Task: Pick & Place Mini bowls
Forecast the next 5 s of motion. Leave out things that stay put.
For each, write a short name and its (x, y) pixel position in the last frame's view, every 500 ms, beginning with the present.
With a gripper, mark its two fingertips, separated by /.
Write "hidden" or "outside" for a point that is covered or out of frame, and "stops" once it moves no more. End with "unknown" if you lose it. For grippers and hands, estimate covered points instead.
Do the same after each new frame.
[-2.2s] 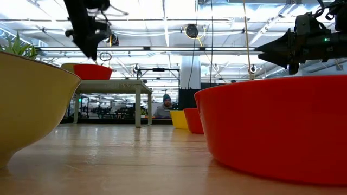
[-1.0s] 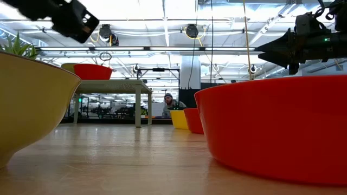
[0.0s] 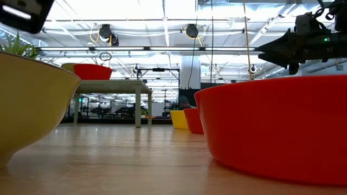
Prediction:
pale yellow rounded bowl: (30, 104) (48, 101) (67, 99) (85, 96) (110, 26) (102, 29) (85, 51) (74, 65) (77, 65) stops
robot's left gripper: outside outside (46, 113)/(15, 117) (69, 90)/(68, 90) (120, 7)/(120, 7) (100, 29)/(101, 29) (87, 53)/(87, 53) (81, 65)/(81, 66) (85, 64)/(85, 65) stops

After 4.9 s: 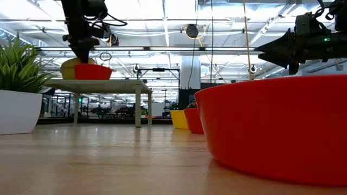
red mini bowl: (205, 121) (205, 121) (205, 121) (205, 121) (205, 121) (205, 121) (200, 116) (189, 116) (172, 58) (138, 53) (100, 63)
robot's left gripper: (85, 64)/(87, 65) (101, 50)/(106, 50) (122, 39)/(125, 34) (150, 35)/(147, 29) (186, 63)/(180, 63) (200, 101)/(194, 108) (194, 118)/(188, 126) (193, 117)/(193, 118) (183, 55)/(183, 55) (116, 45)/(116, 45) (100, 63)/(100, 63)

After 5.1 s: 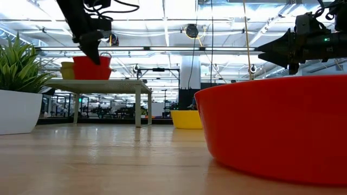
bright yellow mini bowl: (189, 119) (189, 119) (189, 119) (189, 119) (189, 119) (189, 119) (189, 119) (189, 119) (186, 116) (184, 116) (181, 69)
robot's left gripper: (100, 65)/(100, 65) (104, 68)/(104, 68) (103, 68)/(105, 68) (104, 53)/(108, 52) (129, 42)/(130, 38) (174, 59)/(171, 59) (189, 97)/(189, 101) (187, 109)/(187, 114) (183, 116)/(182, 120) (187, 114)/(187, 114) (191, 40)/(191, 40)

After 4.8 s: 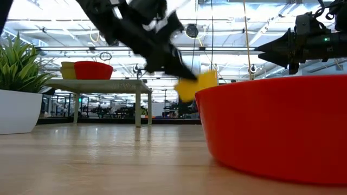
bright yellow mini bowl: (197, 86) (158, 45) (134, 67) (134, 76) (132, 79) stops
robot's left gripper: (197, 77)/(197, 77) (162, 38)/(162, 38) (141, 61)/(141, 61) (140, 74)/(140, 74) (137, 74)/(139, 74) (145, 50)/(147, 49) (151, 21)/(148, 13) (117, 43)/(114, 36) (114, 41)/(111, 34) (116, 39)/(113, 32) (129, 37)/(127, 33)
robot's right gripper: (259, 59)/(260, 65) (259, 61)/(260, 66) (259, 61)/(260, 66) (259, 60)/(260, 66) (259, 60)/(260, 66) (259, 61)/(260, 66) (259, 60)/(260, 66) (262, 38)/(263, 45) (265, 26)/(263, 35) (266, 19)/(263, 29) (235, 48)/(238, 53)

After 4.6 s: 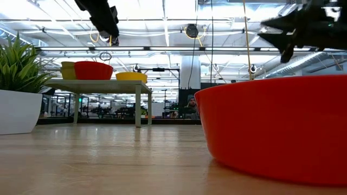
bright yellow mini bowl: hidden hidden hidden hidden hidden (216, 108) (188, 107) (168, 114) (167, 120) stops
robot's left gripper: (119, 37)/(116, 30) (130, 38)/(128, 34) (130, 40)/(128, 36) (130, 40)/(128, 36) (129, 40)/(128, 37) (129, 40)/(127, 37) (132, 38)/(130, 35) (127, 42)/(125, 38) (127, 41)/(125, 38) (150, 56)/(143, 51) (159, 109)/(151, 111)
robot's right gripper: (262, 22)/(259, 31) (231, 58)/(234, 62) (226, 91)/(232, 91) (231, 109)/(237, 109) (233, 119)/(238, 117) (221, 117)/(221, 117) (173, 98)/(173, 98) (155, 111)/(155, 111) (163, 75)/(164, 79) (206, 0)/(203, 12) outside

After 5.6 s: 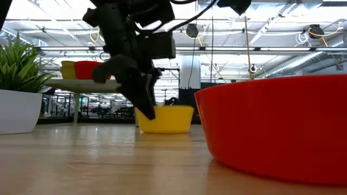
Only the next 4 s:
bright yellow mini bowl: (164, 119) (151, 50) (140, 38) (131, 65) (130, 71) stops
robot's left gripper: (154, 117)/(153, 117) (151, 25)/(151, 25) (138, 45)/(138, 45) (136, 67)/(137, 67) (136, 66)/(137, 66) (136, 49)/(141, 48) (143, 33)/(146, 26) (146, 24)/(147, 15) (146, 20)/(147, 10)
robot's right gripper: outside/(219, 5) (233, 3)/(227, 14) (231, 37)/(226, 46) (236, 59)/(231, 66) (233, 61)/(229, 67) (253, 63)/(252, 67) (309, 93)/(313, 94) (309, 119)/(311, 115) (305, 133)/(305, 132)

